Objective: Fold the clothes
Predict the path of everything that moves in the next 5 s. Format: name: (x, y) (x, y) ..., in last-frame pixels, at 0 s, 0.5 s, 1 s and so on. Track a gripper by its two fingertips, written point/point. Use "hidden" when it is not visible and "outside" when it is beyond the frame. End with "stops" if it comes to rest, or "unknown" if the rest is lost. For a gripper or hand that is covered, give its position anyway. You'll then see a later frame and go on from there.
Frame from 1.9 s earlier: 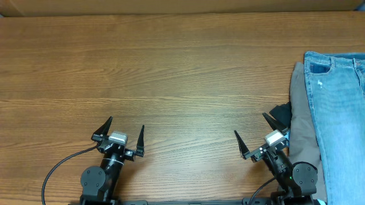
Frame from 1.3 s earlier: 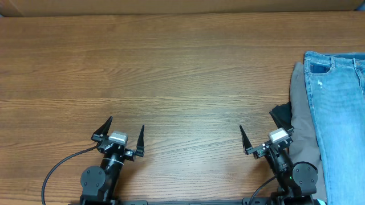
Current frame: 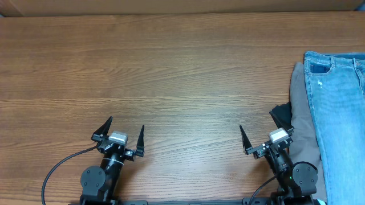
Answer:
light blue jeans: (344, 126) (344, 126) (344, 126) (344, 126) (344, 126) (344, 126) (344, 126) (340, 119) (330, 102) (314, 90) (274, 98)
robot's left gripper: (112, 117)/(142, 126) (123, 118)/(151, 130) (106, 97)/(139, 103) (118, 80)/(148, 82) (120, 81)/(150, 84) (121, 82)/(150, 85) (124, 86)/(153, 87) (124, 87)/(152, 89) (126, 90)/(150, 91) (66, 62)/(107, 61) (23, 76)/(76, 71)
robot's right gripper: (240, 126)/(269, 113) (238, 128)/(265, 114) (241, 111)/(267, 105) (240, 70)/(266, 74) (311, 60)/(328, 75) (306, 88)/(319, 96) (302, 88)/(319, 94) (314, 93)/(319, 94) (337, 73)/(337, 73) (235, 17)/(240, 16) (210, 27)/(246, 22)

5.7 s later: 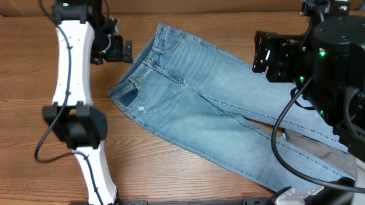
light blue jeans: (217, 109) (217, 109) (206, 110) (173, 113) (145, 117) (145, 117) (143, 118) (142, 116) (141, 114) (134, 120) (125, 129)
robot's left gripper: (105, 64)/(133, 63) (116, 81)/(136, 80) (125, 84)/(125, 84) (36, 105)/(39, 102) (22, 80)/(33, 73) (59, 59)/(75, 55) (81, 71)/(88, 69) (70, 83)/(77, 81) (72, 77)/(73, 76) (49, 106)/(49, 106) (11, 124)/(11, 123)
robot's right gripper: (257, 39)/(299, 41) (267, 44)/(309, 49) (267, 43)/(309, 47) (266, 44)/(308, 48) (268, 31)/(308, 42) (277, 53)/(300, 67) (269, 94)/(273, 97) (266, 77)/(267, 78) (270, 50)/(276, 54) (276, 54)/(282, 59) (266, 62)/(274, 67)

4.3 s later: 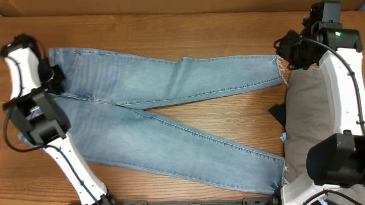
light blue jeans: (139, 114) (125, 129) (125, 129) (125, 129) (126, 128) (131, 123) (138, 118) stops
robot's left gripper: (61, 90)/(62, 90) (29, 132)/(29, 131) (10, 77)/(21, 69) (36, 74)/(52, 67) (37, 77)/(53, 69) (39, 79)/(53, 72) (33, 86)/(48, 79) (9, 103)/(34, 89) outside/(10, 100) outside/(10, 100) outside/(26, 108)
robot's right gripper: (277, 51)/(284, 56) (274, 56)/(282, 62) (238, 72)/(246, 76) (250, 62)/(252, 63) (246, 69)/(254, 73) (243, 64)/(243, 64) (258, 57)/(268, 64) (260, 57)/(272, 66) (255, 55)/(262, 60) (279, 49)/(283, 52) (307, 39)/(318, 47)

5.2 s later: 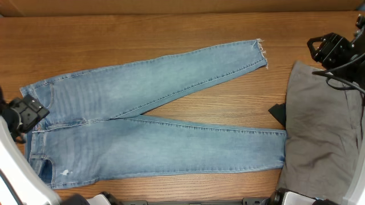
light blue jeans: (138, 118) (138, 118) (139, 114) (140, 107) stops
robot's left gripper: (13, 144)/(42, 116) (53, 137)/(62, 127) (61, 121)/(66, 114) (61, 112)/(70, 100) (9, 159)/(15, 138) (14, 158)/(19, 143) (13, 154)/(18, 142) (18, 147)/(18, 146) stops
robot's right gripper: (308, 43)/(320, 52) (297, 57)/(308, 66) (298, 59)/(309, 68) (297, 60)/(309, 70) (295, 66)/(307, 77) (295, 66)/(308, 77) (297, 67)/(310, 78) (297, 70)/(311, 81) (282, 112)/(291, 122) (269, 154)/(274, 160) (263, 163)/(272, 176)

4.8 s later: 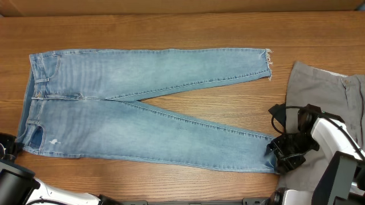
robot's left gripper: (21, 146)/(21, 146) (21, 146)/(21, 145) (21, 145)/(21, 144) (20, 144)/(21, 144) (20, 144)/(20, 144) (20, 144)/(20, 144) (20, 145)/(21, 143) (20, 145)/(21, 143) (20, 145)/(21, 143) (21, 145)/(21, 143) outside
robot's right gripper: (266, 156)/(275, 168) (262, 166)/(266, 172) (261, 166)/(269, 179) (264, 171)/(268, 178) (267, 163)/(273, 175) (266, 170)/(270, 181) (265, 161)/(269, 171) (264, 163)/(268, 172) (267, 163)/(269, 168) (276, 152)/(276, 153) (312, 113)/(312, 113)

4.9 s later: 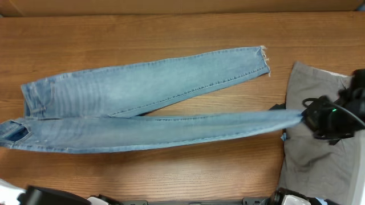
light blue jeans: (140, 104) (148, 97) (143, 94) (141, 93) (140, 93) (140, 93) (140, 93) (138, 92) stops
robot's left gripper: outside outside outside/(1, 110) (20, 105)/(22, 102) (18, 108)/(23, 101) (11, 117)/(27, 96) (18, 118)/(31, 107) (24, 122)/(28, 118) (12, 114)/(28, 99) (11, 108)/(28, 91) (27, 101)/(40, 90)
robot's right gripper: (304, 121)/(304, 121) (317, 83)/(317, 84) (285, 47)/(286, 47) (270, 45)/(270, 45) (263, 43)/(263, 43) (258, 44)/(268, 55) (259, 68)/(271, 77) (258, 70)/(271, 78) (258, 67)/(271, 76) (257, 71)/(270, 80) (246, 76)/(260, 84)

